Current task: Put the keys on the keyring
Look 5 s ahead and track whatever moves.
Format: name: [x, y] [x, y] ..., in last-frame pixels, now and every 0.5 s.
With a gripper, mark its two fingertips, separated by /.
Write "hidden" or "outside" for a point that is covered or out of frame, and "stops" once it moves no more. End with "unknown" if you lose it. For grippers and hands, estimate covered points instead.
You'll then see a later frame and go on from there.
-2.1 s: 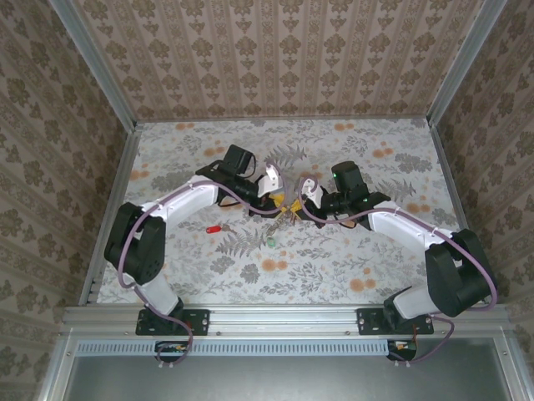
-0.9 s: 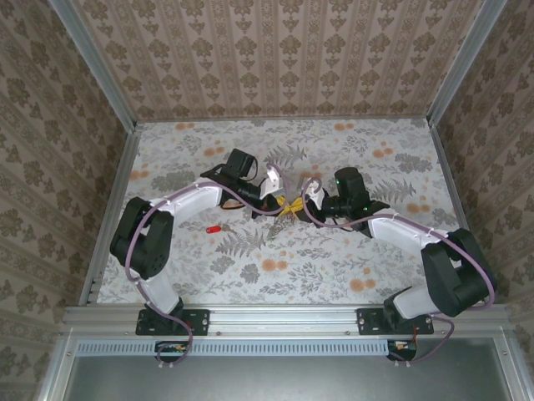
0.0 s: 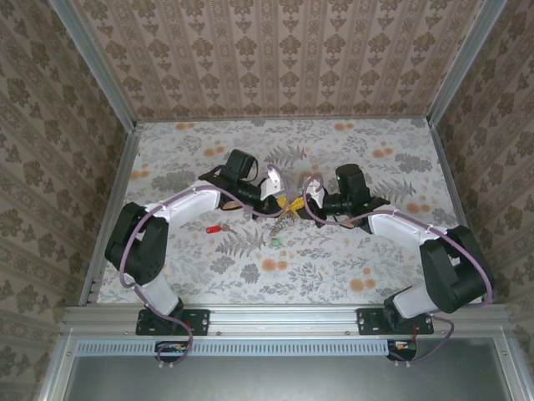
key with green tag: [275, 242] [270, 239] [276, 243] [277, 242] [281, 244] [284, 244] [287, 241] [285, 243] [284, 244] [280, 247] [275, 246]

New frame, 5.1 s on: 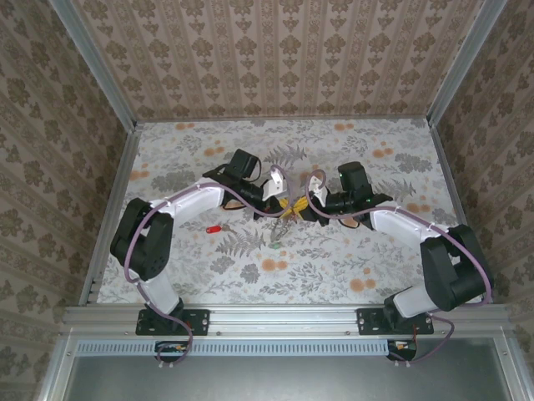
large metal keyring plate: [283, 221] [290, 222] [292, 222] [290, 224] [285, 223] [288, 220] [287, 219] [285, 219] [288, 224] [293, 232] [296, 236]
key with green tag: [275, 246] [290, 242] [297, 242] [296, 247] [286, 245] [291, 242] [287, 241] [280, 241] [283, 246] [289, 253] [294, 257]
key with red tag: [295, 217] [295, 214] [295, 215] [294, 215] [293, 213] [292, 211] [291, 212] [290, 214] [299, 225] [312, 239] [321, 249]
robot's left gripper: [290, 212]/[290, 212] [291, 209]/[291, 209] [289, 209]/[289, 209] [288, 211]/[288, 211] [288, 209]/[288, 209] [286, 203]/[286, 203] [285, 207]/[285, 207] [284, 206]/[284, 206] [294, 211]/[294, 211] [316, 231]/[316, 231] [312, 229]/[314, 235]
robot's right gripper: [294, 210]/[295, 207] [296, 205]/[296, 205] [299, 202]/[301, 196] [295, 208]/[296, 200] [293, 208]/[294, 207] [293, 216]/[294, 211] [297, 199]/[299, 193] [288, 209]/[289, 204] [314, 191]/[320, 187] [347, 205]/[355, 206] [339, 225]/[348, 228]

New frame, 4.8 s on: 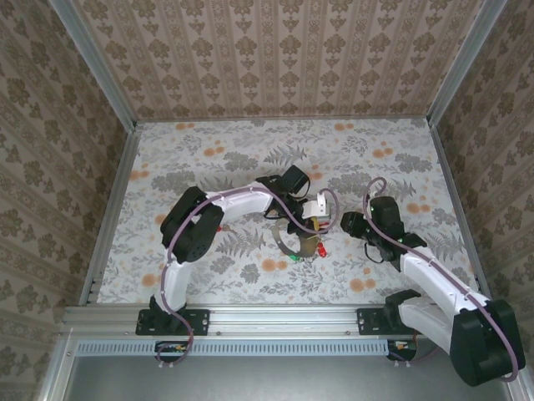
large metal keyring plate: [296, 236] [296, 235] [295, 234] [295, 233] [296, 233] [295, 235] [292, 237] [293, 232] [293, 227] [290, 217] [286, 195]
key with green tag: [294, 257] [294, 257] [294, 257] [294, 257] [294, 258] [293, 260] [290, 263] [285, 257] [282, 251] [281, 245] [280, 236]
robot's left gripper: [316, 230]/[316, 235] [298, 223]/[303, 230] [286, 215]/[293, 219] [272, 222]/[280, 222] [272, 229]/[281, 228] [279, 223]/[287, 222] [280, 220]/[288, 219] [267, 218]/[278, 217] [272, 219]/[282, 216] [287, 212]/[287, 212] [280, 177]/[280, 177]
robot's right gripper: [344, 218]/[353, 221] [325, 239]/[333, 241] [308, 254]/[315, 254] [313, 227]/[322, 227] [303, 211]/[311, 211] [303, 224]/[311, 223] [302, 224]/[305, 224] [306, 221]/[306, 221] [307, 212]/[307, 212] [309, 212]/[310, 213] [327, 185]/[337, 183]

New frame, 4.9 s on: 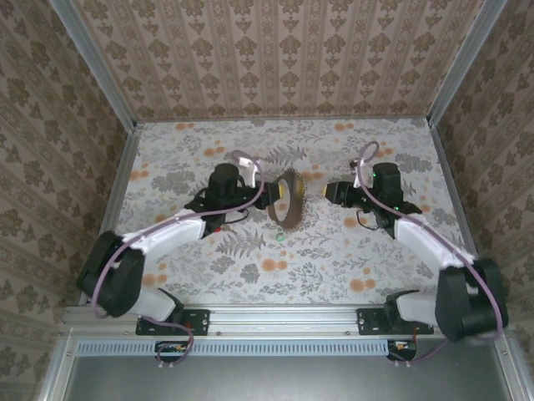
large metal keyring plate: [286, 200] [284, 182] [290, 179] [292, 179] stops
key with green tag: [280, 236] [272, 224] [284, 218] [283, 215] [282, 212] [283, 212] [285, 216] stops
key with red tag: hidden [294, 207] [297, 206] [300, 207] [303, 208] stops
robot's left gripper: [282, 190]/[282, 190] [279, 172]/[279, 172] [285, 170]/[285, 170] [289, 171]/[289, 171] stops
robot's right gripper: [323, 189]/[330, 189] [322, 200]/[328, 194] [303, 214]/[308, 206] [302, 215]/[306, 207] [303, 216]/[308, 207] [304, 215]/[308, 209] [308, 212]/[313, 206] [310, 210]/[314, 204] [309, 204]/[311, 201] [311, 209]/[315, 204] [302, 216]/[305, 209]

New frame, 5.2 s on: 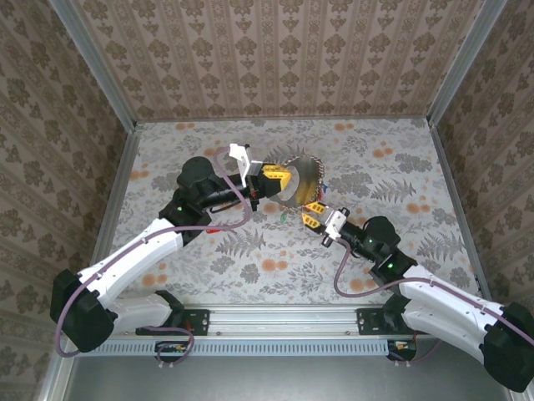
large metal keyring plate: [297, 181] [297, 181] [297, 182] [298, 182] [299, 183] [296, 178] [292, 176] [287, 176] [286, 189] [286, 204] [285, 219]
key with green tag: [283, 218] [282, 216] [283, 216] [284, 216] [285, 217] [285, 215] [286, 212] [288, 209] [287, 215] [286, 222] [286, 230]
robot's left gripper: [289, 175]/[290, 175] [289, 174]/[289, 174] [290, 174]/[290, 175] [291, 176]/[291, 176] [292, 176]/[292, 176] [288, 169]/[288, 169] [281, 163]/[281, 163] [272, 164]/[274, 164] [268, 179]/[274, 177] [274, 204]/[280, 200] [269, 207]/[277, 203]
robot's right gripper: [302, 213]/[306, 206] [305, 211]/[310, 204] [308, 213]/[313, 206] [307, 212]/[311, 207] [309, 208]/[311, 205] [312, 204]/[313, 204] [314, 201]/[314, 200] [314, 200]/[314, 199] [315, 205]/[315, 204] [313, 207]/[314, 207] [309, 207]/[310, 206]

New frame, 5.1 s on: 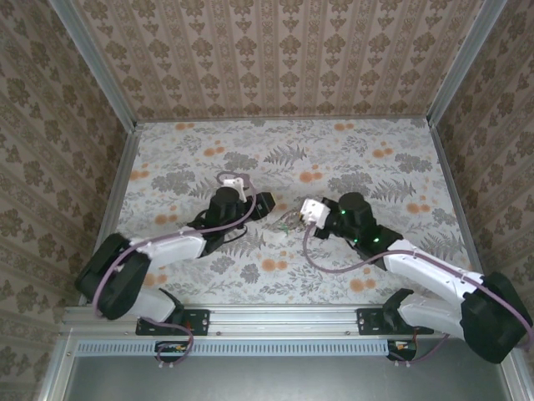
large metal keyring plate: [285, 222] [285, 229] [287, 230] [287, 231] [289, 233] [291, 234] [286, 232] [286, 232] [288, 233] [290, 235] [283, 221]
key with green tag: [285, 231] [285, 255] [285, 251] [286, 253] [289, 253] [290, 252] [283, 252] [285, 250] [285, 250] [290, 252] [290, 242]
robot's left gripper: [264, 200]/[273, 198] [258, 193]/[268, 198] [284, 213]/[286, 222] [295, 219]/[294, 227] [297, 223]/[296, 231] [299, 224]/[299, 228] [295, 219]/[295, 227] [297, 220]/[297, 226] [299, 223]/[299, 225] [300, 224]/[300, 224] [295, 212]/[295, 212]
robot's right gripper: [300, 211]/[300, 210] [296, 228]/[296, 228] [301, 224]/[301, 223] [303, 227]/[303, 226] [303, 226]/[303, 225] [303, 225]/[303, 225] [303, 225]/[303, 225] [303, 225]/[303, 225] [303, 225]/[303, 224] [303, 224]/[304, 224] [307, 220]/[310, 211]

